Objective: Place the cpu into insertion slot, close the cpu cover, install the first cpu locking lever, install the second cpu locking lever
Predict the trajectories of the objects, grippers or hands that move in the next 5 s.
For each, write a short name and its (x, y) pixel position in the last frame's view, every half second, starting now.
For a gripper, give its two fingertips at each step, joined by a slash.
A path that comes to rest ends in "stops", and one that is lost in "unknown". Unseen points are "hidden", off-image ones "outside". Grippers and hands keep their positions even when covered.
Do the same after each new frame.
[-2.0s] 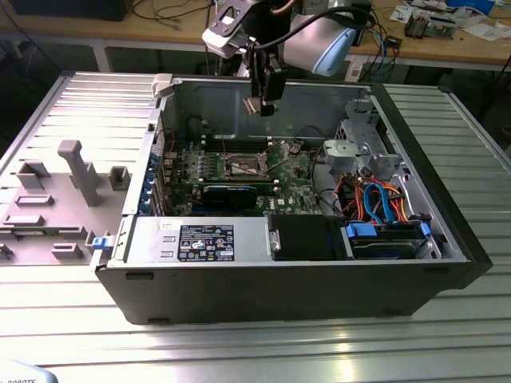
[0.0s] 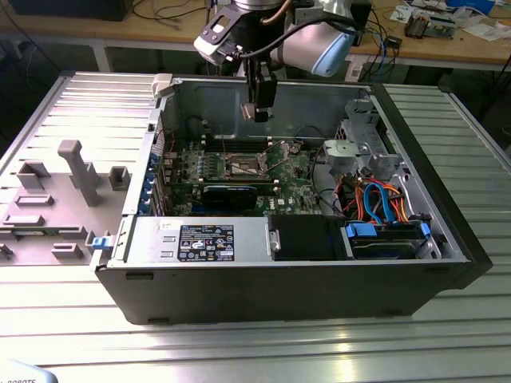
square silver CPU: (257, 112) (257, 113) (257, 114) (257, 114) (257, 116) (257, 118) (257, 119) (256, 121) (256, 124) (255, 128) (254, 132)
gripper: (260, 121)/(255, 106) (258, 124)/(256, 109) (258, 124)/(256, 109) (258, 124)/(256, 109) (257, 124)/(256, 109) (256, 128)/(256, 113) (257, 130)/(255, 116) (257, 130)/(255, 116) (257, 131)/(255, 116) (257, 135)/(254, 120) (256, 141)/(254, 126)

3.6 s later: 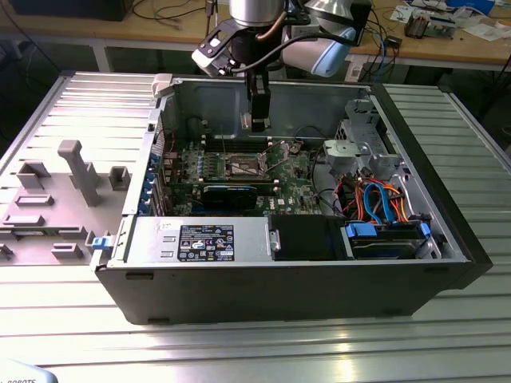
square silver CPU: (256, 121) (256, 125) (255, 129) (254, 133) (253, 137) (253, 140) (252, 142) (251, 145) stops
gripper: (257, 130)/(255, 116) (257, 131)/(254, 116) (257, 136)/(254, 121) (256, 142)/(254, 127) (255, 148)/(253, 133) (252, 150)/(251, 134) (250, 155)/(249, 140) stops

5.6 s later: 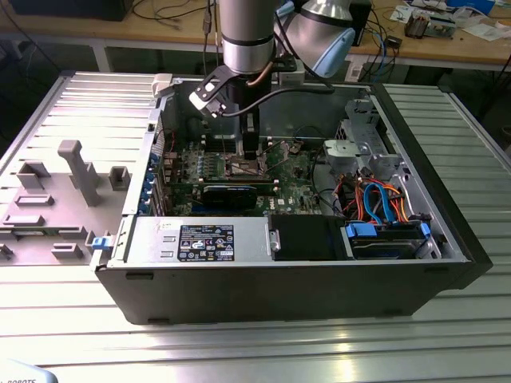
square silver CPU: (249, 150) (249, 153) (249, 155) (248, 158) (248, 158) (248, 158) (248, 159) stops
gripper: (250, 158)/(249, 143) (250, 162)/(248, 147) (249, 164)/(248, 149) (248, 166)/(247, 151) (248, 166)/(247, 151) (248, 166)/(247, 151) (248, 166)/(247, 151) (247, 170)/(246, 155) stops

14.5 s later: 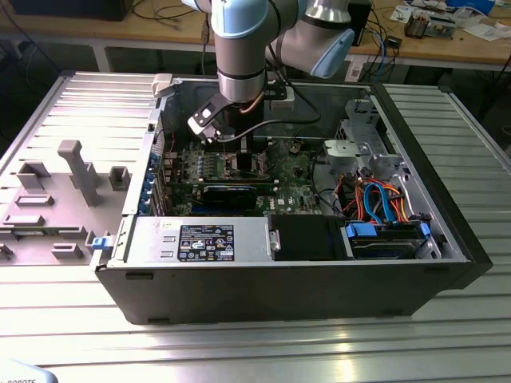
gripper: (245, 175)/(245, 157) (245, 174)/(245, 156) (244, 169)/(244, 152) (243, 163)/(243, 154) (243, 158)/(243, 158) stops

